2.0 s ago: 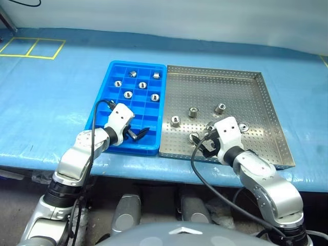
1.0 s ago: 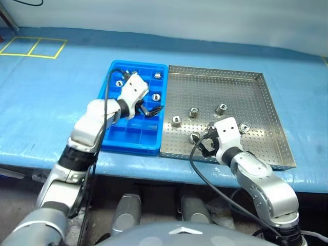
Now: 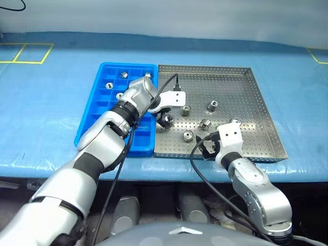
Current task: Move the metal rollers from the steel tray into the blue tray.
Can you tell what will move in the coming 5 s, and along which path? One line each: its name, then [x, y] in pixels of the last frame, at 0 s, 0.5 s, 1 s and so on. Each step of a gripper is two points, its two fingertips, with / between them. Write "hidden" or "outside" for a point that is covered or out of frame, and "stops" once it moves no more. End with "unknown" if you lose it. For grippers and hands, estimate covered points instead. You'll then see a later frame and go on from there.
metal roller: [169, 121] [170, 105] [118, 86] [103, 99] [115, 101] hidden [100, 110] [96, 111] [95, 111] hidden hidden
metal roller: [186, 111] [185, 111] [190, 112] [198, 113] [195, 113] [193, 112] [185, 110] [182, 109] [176, 94] [126, 97] [118, 109]
metal roller: [188, 136] [188, 136] [192, 137] hidden hidden [194, 137] [188, 135] [185, 134] [184, 134] hidden [199, 137]
metal roller: [205, 124] [204, 124] hidden [217, 129] [215, 128] hidden [204, 124] [201, 122] [201, 122] [212, 126] [216, 128]
metal roller: [213, 106] [212, 105] [217, 107] [225, 111] [223, 110] [220, 109] [212, 105] [208, 104] [208, 104] [220, 108] [225, 110]
metal roller: [236, 122] [235, 122] [240, 126] [248, 130] [245, 129] [243, 127] [234, 122] [231, 120] [230, 120] [242, 127] [247, 129]
blue compartment tray: [120, 107] [119, 107] [127, 106] [136, 105] [134, 106] [130, 106] [120, 107] [116, 108] [116, 108] [130, 106] [135, 105]
left gripper: [170, 117]/[170, 126] [170, 101]/[173, 108] [115, 84]/[122, 86] [99, 98]/[108, 99] [111, 99]/[120, 101] [160, 71]/[184, 80] [181, 104]/[195, 117] [181, 108]/[191, 116] [173, 92]/[181, 96] [122, 97]/[133, 99] [114, 109]/[125, 110]
right gripper: [196, 135]/[218, 128] [195, 132]/[217, 124] [180, 128]/[203, 119] [165, 130]/[183, 115] [165, 131]/[184, 117] [175, 131]/[196, 119] [182, 133]/[205, 124] [187, 134]/[210, 125] [183, 131]/[207, 120] [162, 132]/[180, 117] [154, 133]/[172, 117]

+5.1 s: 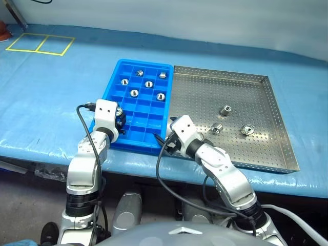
metal roller: hidden hidden [101, 110] [95, 112] [94, 113] [98, 111] hidden [121, 104] [118, 105] [102, 110] [88, 116]
metal roller: [118, 112] hidden [112, 124] [107, 126] [106, 127] hidden hidden [131, 118] [130, 118] hidden [101, 129]
metal roller: [199, 137] hidden [188, 135] [183, 134] [180, 129] [150, 88] [124, 105] [108, 121] hidden [95, 138] [84, 145]
metal roller: [217, 128] [214, 127] [205, 124] [200, 122] [199, 121] [203, 123] hidden [223, 132] [220, 130] [206, 124] [194, 120]
metal roller: [225, 110] [223, 109] [212, 105] [207, 104] [206, 103] [210, 105] [223, 110] [233, 114] [229, 112] [213, 106] [200, 102]
metal roller: [248, 130] [245, 128] [235, 122] [229, 119] [228, 119] [233, 121] [245, 129] [255, 135] [251, 132] [235, 123] [222, 117]
blue compartment tray: [136, 105] [133, 105] [121, 107] [115, 109] [114, 109] [119, 108] [132, 105] [142, 104] [139, 104] [122, 107] [108, 111]
left gripper: [114, 111]/[126, 113] [123, 105]/[148, 109] [173, 115]/[189, 129] [182, 129]/[191, 141] [179, 125]/[189, 132] [148, 84]/[161, 85] [120, 100]/[131, 100] [102, 113]/[117, 112] [110, 101]/[138, 102] [171, 95]/[191, 104] [194, 111]/[208, 121]
right gripper: [153, 133]/[171, 117] [167, 134]/[187, 120] [192, 138]/[215, 129] [196, 139]/[221, 132] [195, 137]/[219, 130] [181, 132]/[203, 122] [162, 134]/[181, 119] [150, 136]/[167, 118] [159, 135]/[177, 120] [184, 136]/[206, 126] [191, 137]/[215, 129]

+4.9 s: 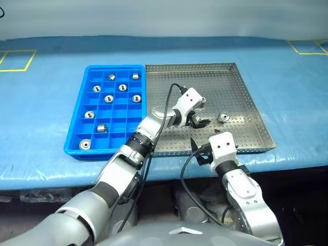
metal roller: [90, 115] [81, 119] [87, 116] hidden hidden [114, 105] [114, 106] [112, 106] [110, 107] hidden [114, 105]
metal roller: [102, 128] [95, 132] [99, 129] hidden hidden hidden hidden hidden hidden hidden hidden
metal roller: [85, 145] [78, 149] [83, 146] hidden hidden hidden hidden hidden hidden [106, 132] [107, 132]
metal roller: [196, 120] [189, 118] [174, 90] [130, 98] [125, 109] [133, 106] [139, 103] [140, 104] [141, 108] [143, 108] [144, 108]
metal roller: [202, 102] [194, 100] [199, 101] [222, 109] [227, 111] [226, 110] [225, 110] [224, 110] [223, 109] [225, 110] [220, 110]
metal roller: [224, 117] [216, 114] [221, 116] [244, 128] [249, 131] [249, 130] [248, 130] [246, 129] [245, 128] [247, 129] [249, 130]
blue compartment tray: [109, 110] [101, 114] [107, 111] [133, 105] [137, 104] [137, 104] [135, 105] [134, 105] [133, 105] [135, 105] [135, 105]
left gripper: [195, 110]/[211, 121] [189, 114]/[199, 121] [173, 87]/[186, 90] [128, 95]/[140, 96] [123, 105]/[135, 106] [131, 102]/[142, 105] [137, 100]/[147, 102] [136, 101]/[149, 103] [134, 101]/[151, 107] [137, 98]/[158, 109] [139, 102]/[160, 112]
right gripper: [191, 137]/[215, 129] [191, 134]/[215, 126] [180, 130]/[202, 120] [162, 130]/[181, 114] [155, 131]/[172, 114] [155, 133]/[172, 116] [155, 133]/[173, 117] [156, 133]/[174, 117] [166, 122]/[186, 109] [194, 105]/[215, 100] [214, 107]/[230, 105]

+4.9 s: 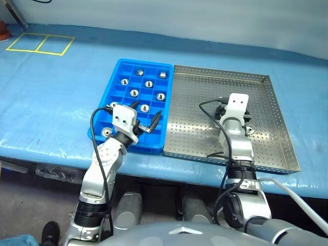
metal roller: [225, 110] [200, 111] [175, 112] [159, 113] [157, 116] [159, 120] [160, 122] [157, 122] stops
metal roller: [249, 130] [250, 131] [251, 132] [251, 132] [250, 132] [254, 134] [254, 135] [251, 133] [248, 131] [214, 115] [176, 105]
left gripper: [139, 101]/[161, 111] [136, 108]/[157, 119] [132, 115]/[153, 127] [131, 120]/[152, 133] [135, 122]/[155, 135] [135, 121]/[155, 135] [141, 121]/[160, 135] [143, 120]/[163, 134] [146, 119]/[165, 134] [139, 118]/[159, 132] [125, 119]/[146, 131]
right gripper: [219, 107]/[236, 105] [195, 109]/[208, 106] [170, 112]/[180, 107] [154, 115]/[163, 109] [152, 118]/[160, 112] [150, 121]/[163, 112] [169, 122]/[185, 111] [210, 123]/[226, 119] [242, 125]/[255, 126] [209, 111]/[219, 109] [171, 103]/[179, 99]

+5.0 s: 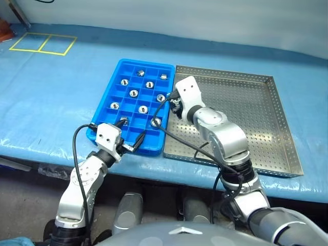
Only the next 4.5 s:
metal roller: [115, 106] [118, 105] [118, 104] [120, 104] [122, 104] [121, 104] [111, 107] [105, 108] stops
metal roller: [124, 121] [127, 120] [126, 119] [127, 119] [129, 119] [128, 119] hidden [113, 124] stops
metal roller: hidden [108, 129] [104, 129] [106, 127] [110, 126] [111, 126] [100, 130] hidden [83, 135] [83, 135]
metal roller: [143, 110] [146, 109] hidden hidden hidden [148, 110] [139, 111] [134, 112] stops
metal roller: [156, 122] hidden hidden hidden hidden [157, 124] [148, 124] [143, 125] stops
metal roller: [176, 105] [156, 119] [142, 125] [139, 128] [140, 133] [140, 135] [132, 137] [127, 138] stops
blue compartment tray: [135, 106] [138, 105] [139, 105] [141, 105] [142, 105] [142, 106] [131, 107] [125, 108] stops
left gripper: [125, 119]/[146, 131] [115, 126]/[137, 137] [112, 128]/[135, 138] [116, 130]/[138, 140] [118, 133]/[140, 143] [125, 128]/[146, 141] [123, 112]/[144, 123] [98, 105]/[123, 106] [93, 102]/[118, 101] [93, 101]/[118, 100]
right gripper: [171, 103]/[179, 99] [150, 122]/[158, 115] [136, 129]/[144, 121] [133, 132]/[142, 123] [133, 135]/[144, 125] [137, 126]/[154, 113] [184, 113]/[208, 109] [202, 118]/[228, 118] [205, 121]/[231, 122] [206, 122]/[231, 122]

